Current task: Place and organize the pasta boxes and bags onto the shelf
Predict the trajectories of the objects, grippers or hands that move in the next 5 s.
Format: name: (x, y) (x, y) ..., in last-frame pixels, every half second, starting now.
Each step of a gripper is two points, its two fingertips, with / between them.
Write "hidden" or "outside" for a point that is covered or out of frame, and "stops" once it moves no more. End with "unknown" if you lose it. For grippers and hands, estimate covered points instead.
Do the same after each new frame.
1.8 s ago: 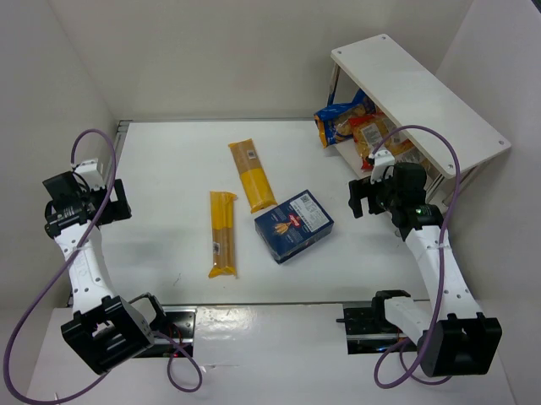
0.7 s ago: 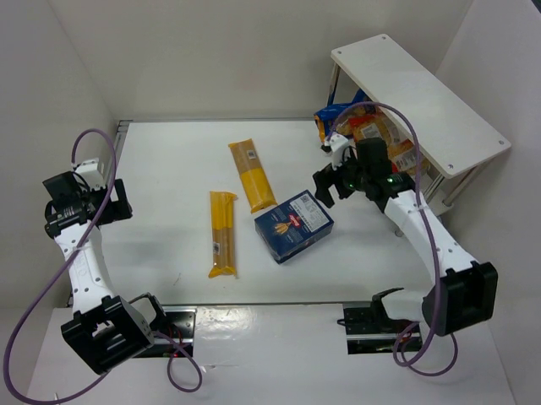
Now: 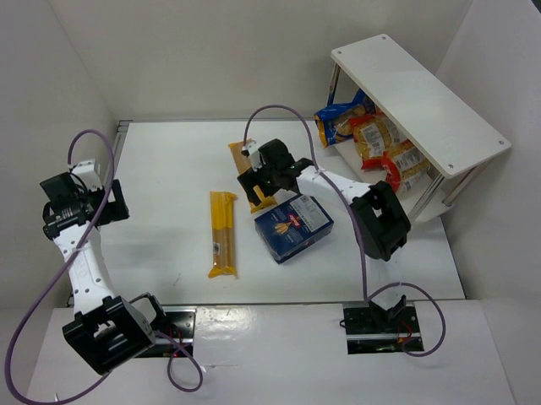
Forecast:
yellow spaghetti bag: (252, 175) (252, 175) (252, 175) (250, 177) (248, 178) (248, 177) (265, 160) (285, 130) (297, 110) (330, 94) (356, 84)
robot's right gripper: (249, 199)/(268, 183) (242, 172)/(264, 162) (241, 174)/(262, 165) (239, 179)/(261, 169) (241, 175)/(246, 172) (245, 182)/(251, 178) (264, 157)/(271, 153) (275, 129)/(282, 125) (289, 109)/(298, 106) (327, 91)/(337, 88) (350, 81)/(361, 80)

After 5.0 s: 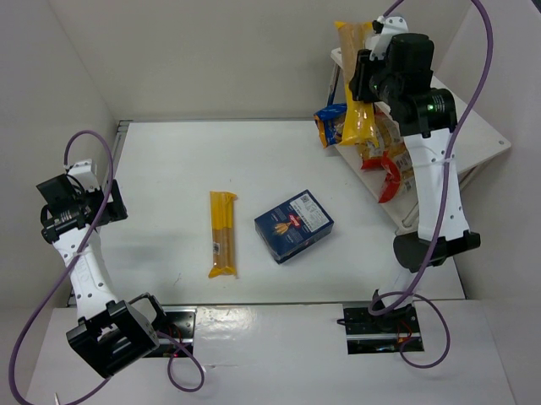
yellow spaghetti bag: (357, 84) (371, 84) (384, 86) (398, 94) (425, 102) (441, 107) (439, 109) (438, 113) stops
robot's right gripper: (351, 81)/(362, 80) (365, 82)/(377, 82) (382, 80)/(394, 81) (392, 89)/(403, 92) (438, 92)/(448, 97) (445, 98)/(454, 105) (443, 99)/(453, 105) (435, 81)/(467, 101) (429, 76)/(463, 95) (384, 96)/(420, 100) (339, 143)/(367, 127)

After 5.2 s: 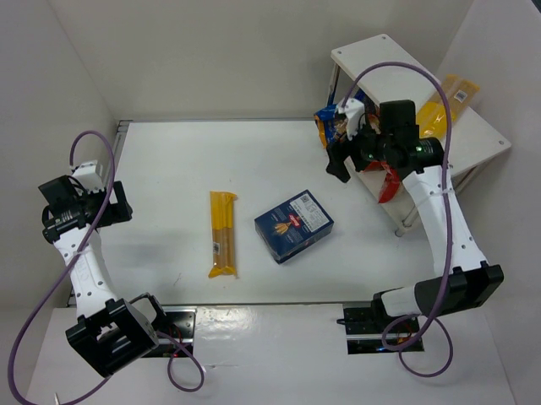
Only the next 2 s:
robot's right gripper: (326, 169)/(346, 147) (317, 220)/(329, 198) (317, 228)/(333, 210) (324, 219)/(340, 203) (324, 219)/(339, 201)

